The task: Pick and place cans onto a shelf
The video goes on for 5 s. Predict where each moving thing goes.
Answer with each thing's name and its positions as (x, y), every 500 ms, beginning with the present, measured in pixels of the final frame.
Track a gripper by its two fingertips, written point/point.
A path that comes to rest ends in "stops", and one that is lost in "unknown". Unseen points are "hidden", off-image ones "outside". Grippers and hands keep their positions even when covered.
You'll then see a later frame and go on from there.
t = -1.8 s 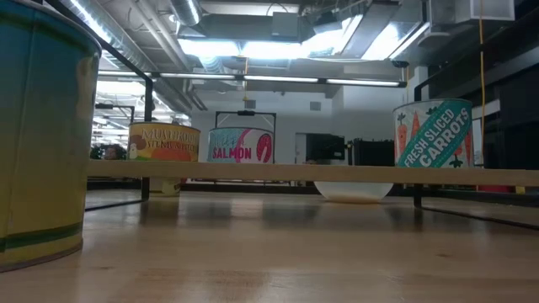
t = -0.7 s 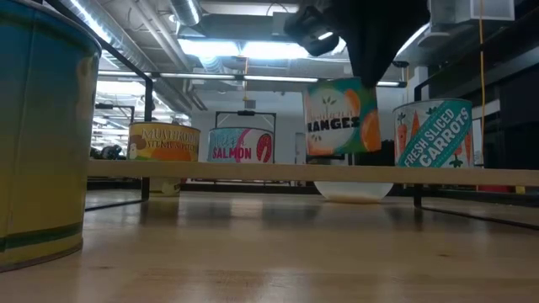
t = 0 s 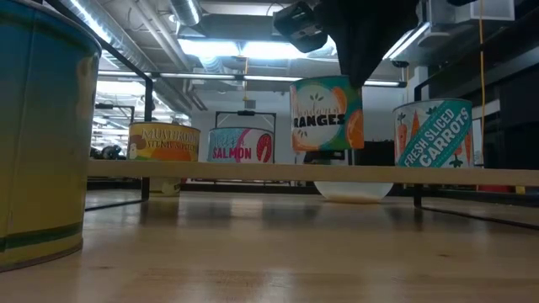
mandarin oranges can: (327, 114) (327, 114) (326, 119) (326, 125) (326, 127) (326, 127) (326, 127) (326, 127) (326, 127) (323, 128) (318, 129)
robot's right gripper: (355, 86)/(351, 87) (355, 86)/(350, 87) (359, 85)/(346, 88) (348, 79)/(334, 82) (299, 52)/(293, 60) (280, 52)/(282, 63) (291, 73)/(295, 81) (297, 69)/(300, 78) (293, 80)/(297, 89) (293, 87)/(297, 95) (295, 97)/(299, 104)

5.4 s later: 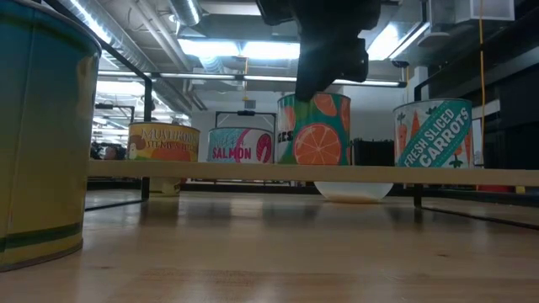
mandarin oranges can: (313, 130) (325, 129) (334, 125) (343, 131) stops
robot's right gripper: (303, 102)/(303, 104) (331, 105)/(331, 105) (367, 106)/(366, 106) (362, 101)/(361, 102) (366, 106)/(362, 108) (367, 102)/(356, 107) (356, 33)/(345, 41) outside outside outside outside

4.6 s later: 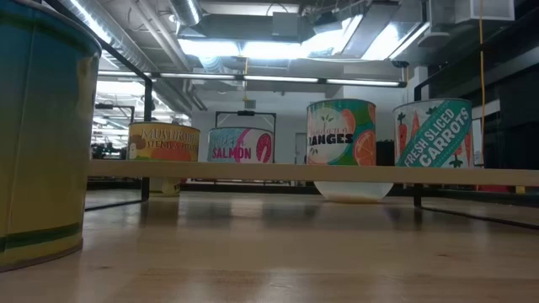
blue and yellow carrots can: (39, 133) (39, 133) (39, 133) (39, 133) (39, 133) (42, 133) (45, 134) (49, 132) (54, 128) (62, 94) hidden
robot's left gripper: outside outside outside outside outside outside outside (1, 29)/outside outside outside outside

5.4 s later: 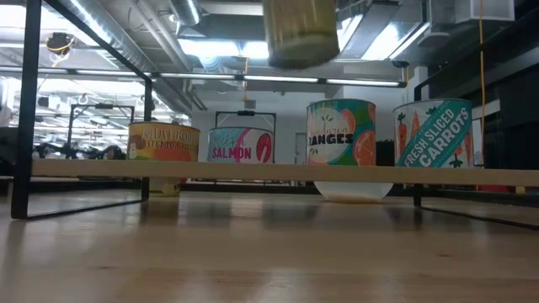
blue and yellow carrots can: (301, 29) (309, 62) (318, 95) (327, 129) stops
robot's left gripper: outside (309, 27)/(309, 27) (327, 69)/(327, 69) (330, 93)/(330, 93) (332, 94)/(332, 94) (338, 86)/(338, 85) (301, 15)/(298, 11) outside (163, 9)/(156, 2) stops
robot's right gripper: outside outside (386, 5)/(376, 11) (387, 6)/(376, 11) (387, 6)/(376, 11) (385, 5)/(375, 10) outside/(346, 2) (322, 28)/(317, 33) (326, 73)/(321, 78) (335, 89)/(330, 93) (336, 90)/(331, 95)

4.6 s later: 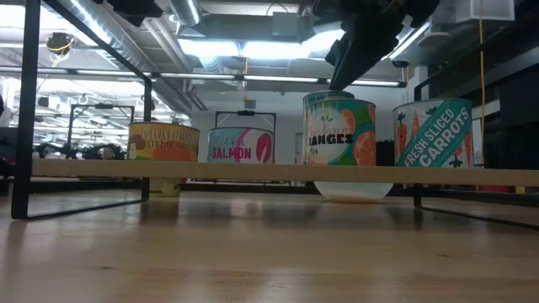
blue and yellow carrots can: (328, 130) (328, 130) (332, 129) (334, 129) (362, 129) (378, 129) (387, 128) stops
robot's left gripper: (162, 11)/(154, 4) (162, 12)/(154, 4) (162, 12)/(154, 4) (162, 11)/(154, 4) (162, 11)/(154, 4) (162, 12)/(154, 4) (162, 11)/(154, 4) (162, 11)/(154, 4) (162, 11)/(154, 4) (162, 12)/(155, 4) (183, 26)/(184, 21)
robot's right gripper: (335, 90)/(331, 94) (337, 91)/(332, 95) (336, 94)/(336, 94) (338, 94)/(338, 94) (365, 93)/(365, 93) (387, 93)/(387, 93) (397, 93)/(397, 93) (398, 93)/(396, 95) (400, 91)/(394, 96) (395, 74)/(389, 79) (345, 42)/(342, 45)

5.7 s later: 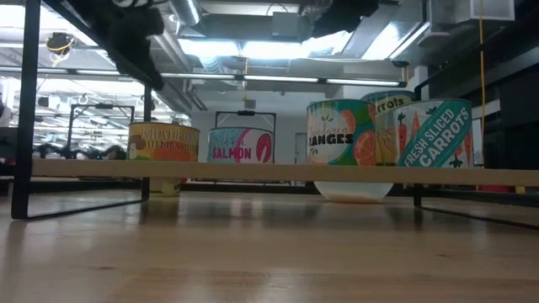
pale yellow can with blue top: (164, 175) (164, 175) (164, 175) (165, 175) (167, 175) (166, 174) (182, 168) (218, 139) (247, 108) (268, 81) (270, 78)
robot's left gripper: (163, 87)/(164, 85) (159, 108)/(155, 107) (159, 134)/(154, 133) (160, 144)/(156, 144) (160, 145)/(157, 145) (161, 144)/(161, 144) (182, 137)/(182, 137) (210, 119)/(210, 119) (242, 76)/(242, 76) (250, 56)/(250, 56) (253, 50)/(253, 50)
robot's right gripper: (315, 33)/(313, 37) (315, 34)/(314, 37) (315, 34)/(314, 37) (315, 34)/(314, 37) (315, 34)/(314, 37) (315, 34)/(314, 37) (315, 34)/(314, 37) (315, 34)/(314, 37) (315, 34)/(314, 38) (315, 34)/(314, 38) (324, 45)/(328, 55)

